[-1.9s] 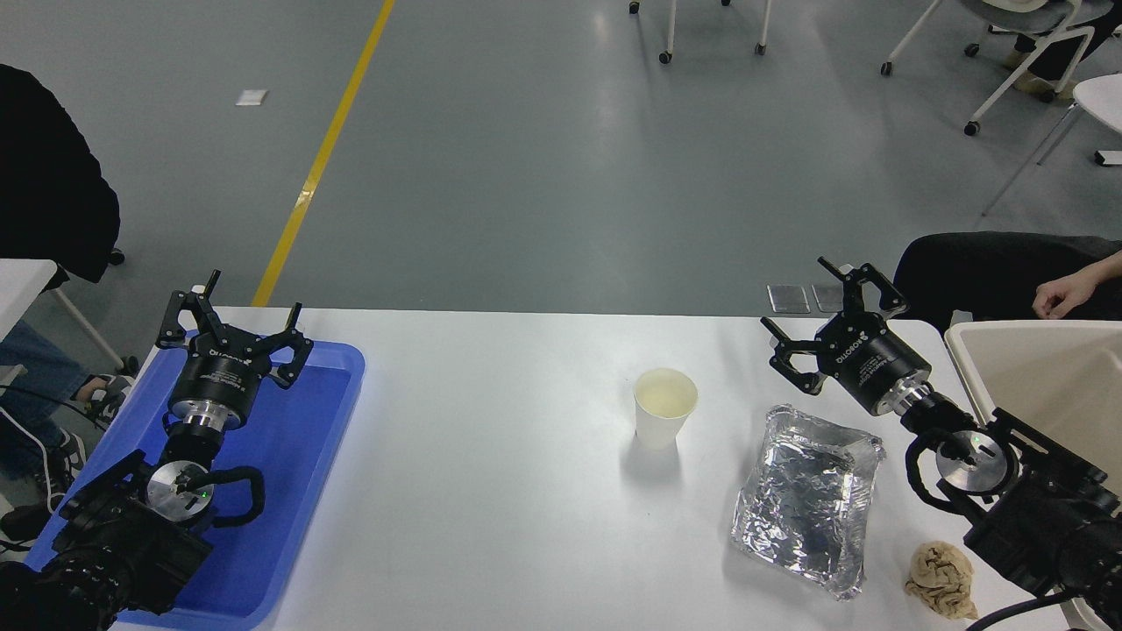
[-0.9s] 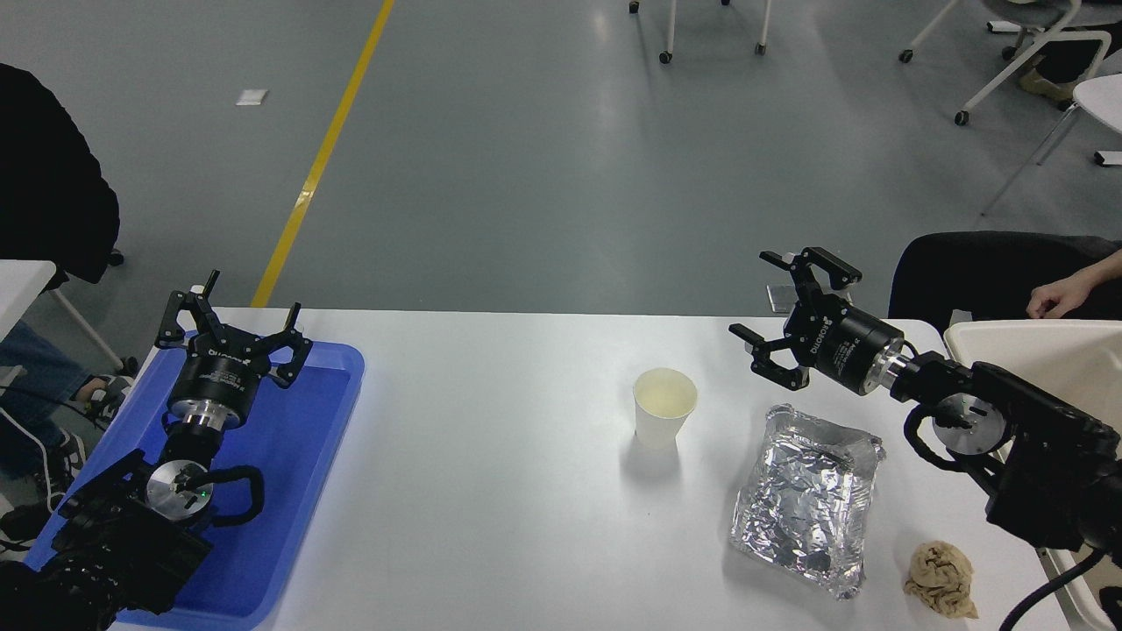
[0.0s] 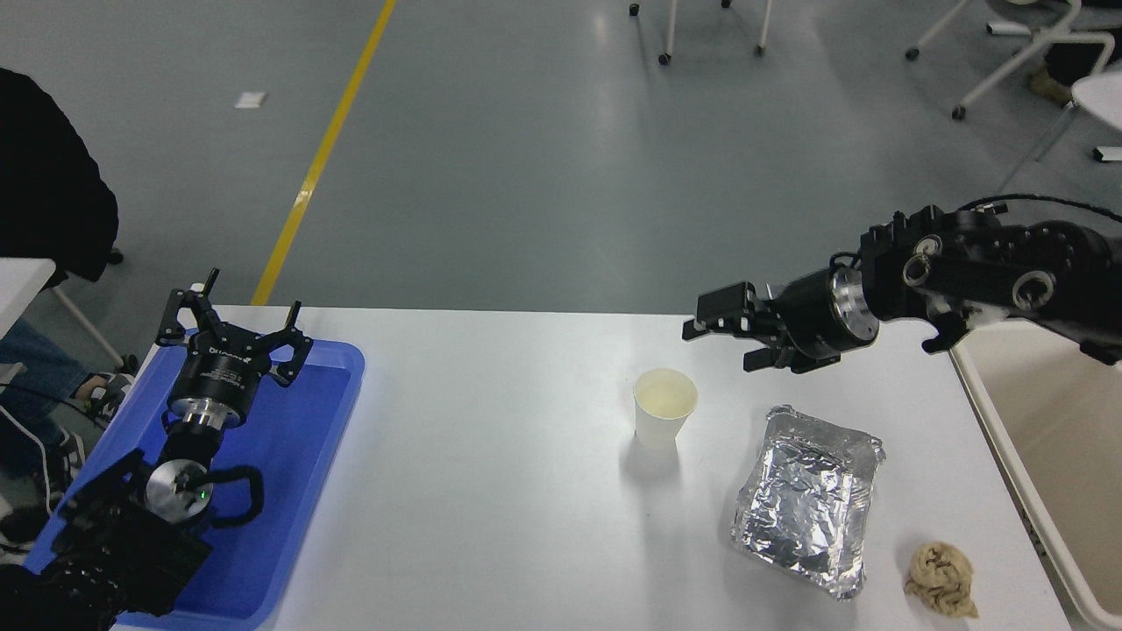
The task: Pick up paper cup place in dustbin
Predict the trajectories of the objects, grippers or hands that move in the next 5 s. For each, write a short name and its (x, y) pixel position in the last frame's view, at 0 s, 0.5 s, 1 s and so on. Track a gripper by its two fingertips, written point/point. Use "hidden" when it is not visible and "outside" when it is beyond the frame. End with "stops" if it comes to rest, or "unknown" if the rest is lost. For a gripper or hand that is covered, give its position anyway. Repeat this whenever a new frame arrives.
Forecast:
robot's right gripper: (688, 338)/(745, 364) (709, 364)/(781, 355) (724, 367)/(808, 350) (765, 359)/(863, 345) (743, 337)/(842, 325) (679, 300)/(764, 289) (670, 313)/(743, 307) (675, 359)/(742, 354) (682, 382)/(746, 376) (689, 391)/(747, 388) (697, 399)/(717, 398)

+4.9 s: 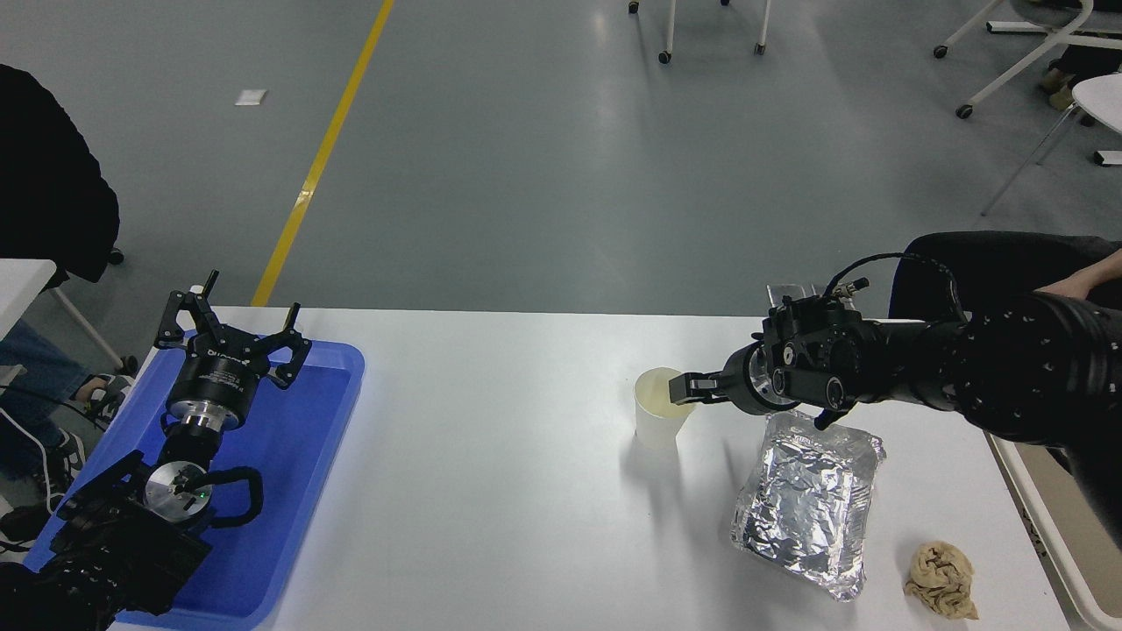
white paper cup: (664, 408) (673, 408) (653, 381) (691, 282) (797, 254) (1044, 271) (1119, 364) (1105, 418) (1083, 452) hidden hidden
robot's right gripper: (692, 398)/(726, 397) (701, 397)/(701, 397) (681, 358)/(681, 358) (728, 256)/(728, 256) (827, 226)/(827, 226) outside outside outside (1090, 443)/outside (1065, 401)/outside (931, 301)/(1008, 310)

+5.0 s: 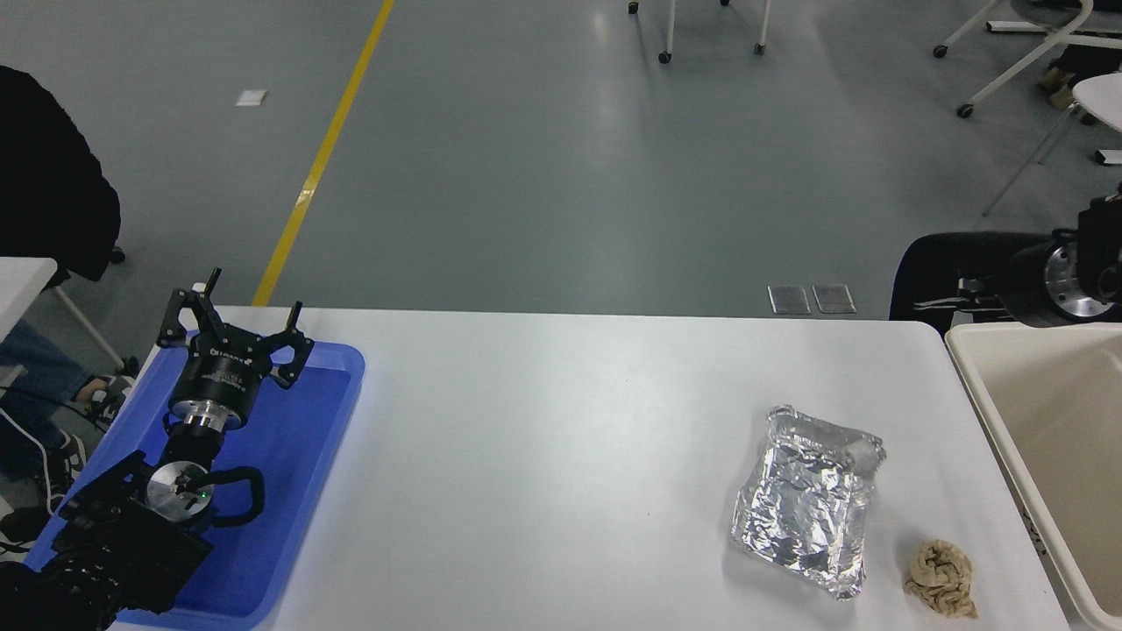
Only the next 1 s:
robot's right gripper: (928, 301)/(1005, 309) (824, 333)/(904, 324) (792, 348)/(886, 336)

